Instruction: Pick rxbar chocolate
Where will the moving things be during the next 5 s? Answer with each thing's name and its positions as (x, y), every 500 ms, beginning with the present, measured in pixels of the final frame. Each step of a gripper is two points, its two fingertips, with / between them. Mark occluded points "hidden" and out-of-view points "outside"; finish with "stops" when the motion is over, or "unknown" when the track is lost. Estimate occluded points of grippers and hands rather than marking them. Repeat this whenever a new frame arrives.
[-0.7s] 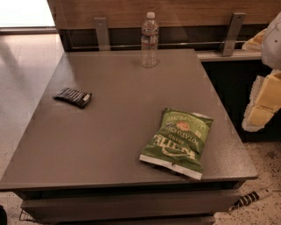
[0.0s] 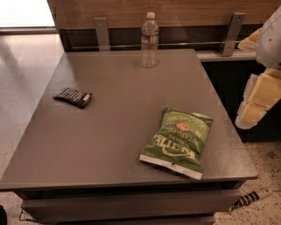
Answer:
robot gripper: (242, 125)/(240, 46) (198, 123)/(203, 50) (154, 121)/(165, 55) (122, 117)/(139, 57) (114, 109)/(134, 53) (106, 100)/(129, 50) (96, 101)/(119, 55) (84, 106)/(107, 64) (72, 112)/(95, 73) (64, 114)/(89, 78) (60, 111)/(82, 81)

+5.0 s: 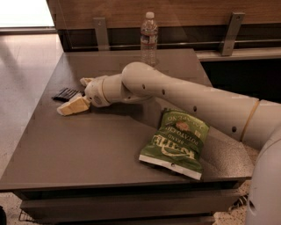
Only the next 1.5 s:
robot gripper: (60, 111)/(82, 81) (62, 106)/(78, 83) (64, 101)/(75, 85) (65, 98)/(73, 86)

